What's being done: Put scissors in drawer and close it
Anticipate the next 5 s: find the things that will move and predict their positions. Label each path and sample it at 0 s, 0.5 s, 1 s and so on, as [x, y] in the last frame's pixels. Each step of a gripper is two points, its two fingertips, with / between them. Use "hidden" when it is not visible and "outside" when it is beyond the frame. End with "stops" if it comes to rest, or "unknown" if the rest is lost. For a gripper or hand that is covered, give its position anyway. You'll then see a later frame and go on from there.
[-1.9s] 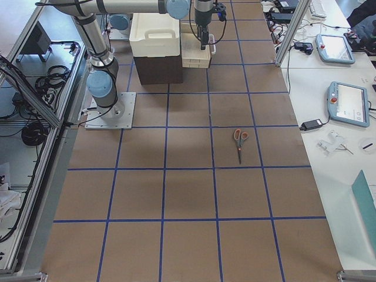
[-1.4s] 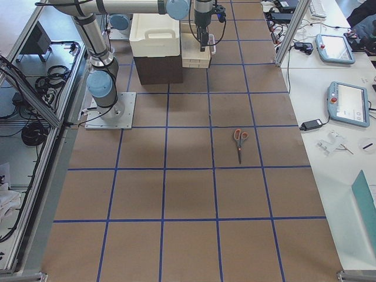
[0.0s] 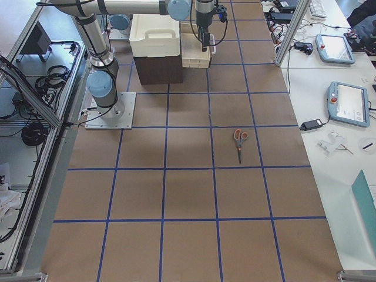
orange-handled scissors: [240, 142] [240, 142] [240, 142] [240, 142] [240, 142] [240, 142] [240, 142] [240, 142] [240, 142] [243, 139] [245, 135]
right gripper: [204, 51]/[204, 41] [207, 59]/[213, 57] [210, 67]/[221, 72] [214, 78]/[230, 88] [220, 97]/[238, 105] [224, 113]/[242, 119] [229, 129]/[247, 132] [231, 139]/[250, 141] [232, 142]/[250, 144] [236, 139]/[250, 141] [241, 135]/[250, 137]

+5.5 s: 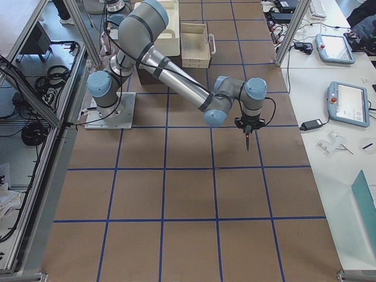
orange-handled scissors: [248, 131] [240, 103] [232, 74] [224, 46] [212, 35] [205, 34] [199, 39] [195, 43] [193, 45] stops
right gripper: [245, 132]/[250, 132] [237, 103]/[242, 103] [229, 74]/[234, 74] [222, 45]/[226, 45] [210, 35]/[215, 34] [202, 34]/[207, 33] [197, 39]/[201, 38] [192, 42]/[197, 42] [190, 43]/[197, 43] [195, 40]/[204, 42] [207, 35]/[212, 41]

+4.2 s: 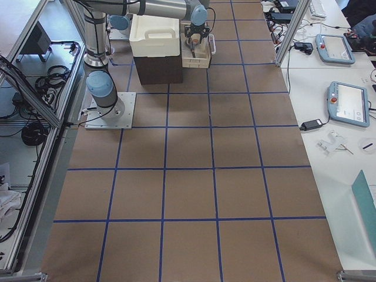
right gripper: [188, 43]/[200, 42] [200, 38]/[208, 41] [213, 33]/[215, 40] [217, 45]/[217, 42] [217, 54]/[217, 44] [214, 54]/[214, 44] stops
left gripper: outside outside outside outside outside [230, 37]/[230, 29] [228, 40]/[228, 31] [224, 45]/[223, 36] [219, 50]/[219, 41] [216, 49]/[216, 41] [213, 47]/[213, 39]

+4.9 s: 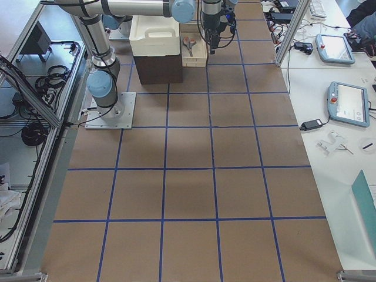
orange-handled scissors: [189, 45] [187, 45] [184, 45] [183, 45] [182, 45] [182, 45] hidden hidden hidden hidden hidden
wooden drawer with white handle: [193, 45] [190, 44] [188, 44] [187, 44] [186, 44] [185, 44] [183, 44] [182, 44] [180, 44] [177, 44] [174, 44]
left gripper: [213, 48]/[213, 39] [211, 47]/[211, 39] [208, 46]/[208, 38] [208, 46]/[208, 38] [208, 46]/[208, 38] [207, 47]/[207, 38] [205, 47]/[205, 39] [204, 48]/[204, 40] [202, 48]/[202, 40] [199, 48]/[199, 40] [196, 48]/[196, 39]

